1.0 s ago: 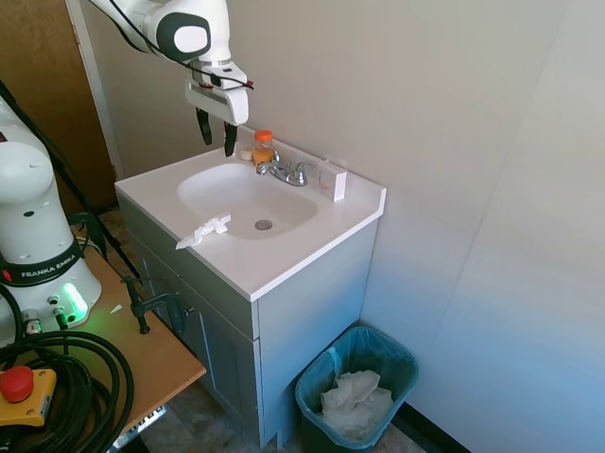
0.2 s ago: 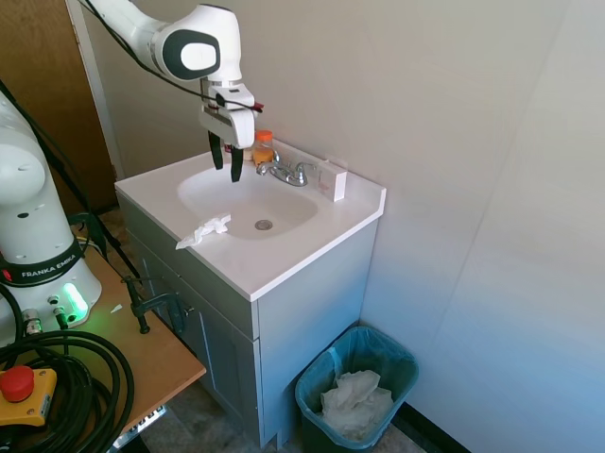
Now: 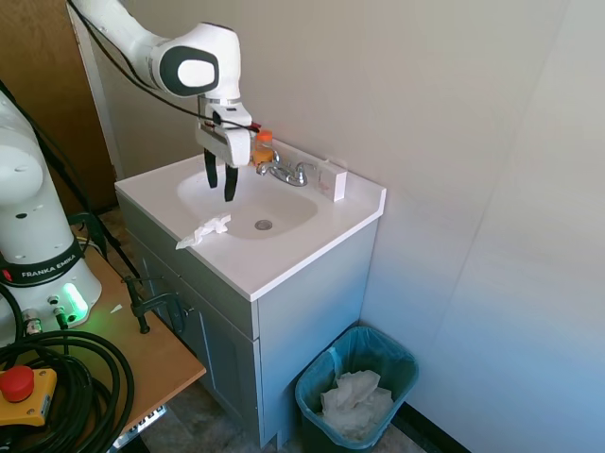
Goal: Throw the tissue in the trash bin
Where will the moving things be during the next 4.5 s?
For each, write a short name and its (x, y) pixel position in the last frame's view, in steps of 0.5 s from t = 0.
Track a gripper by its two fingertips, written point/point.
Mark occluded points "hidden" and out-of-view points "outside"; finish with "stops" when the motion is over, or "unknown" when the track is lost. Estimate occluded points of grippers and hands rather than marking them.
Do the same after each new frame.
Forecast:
white crumpled tissue: (205, 231) (205, 231) (203, 229) (201, 230) (202, 226) (232, 191) (299, 172) (351, 226) (373, 261) (375, 268)
robot gripper with black fingers: (214, 187)/(229, 201) (214, 209)/(229, 225) (214, 218)/(229, 234) (215, 219)/(225, 230) (219, 220)/(223, 225) (250, 183)/(252, 187) (319, 165)/(321, 169) (371, 220)/(373, 224) (391, 248)/(393, 253) (389, 246)/(392, 253)

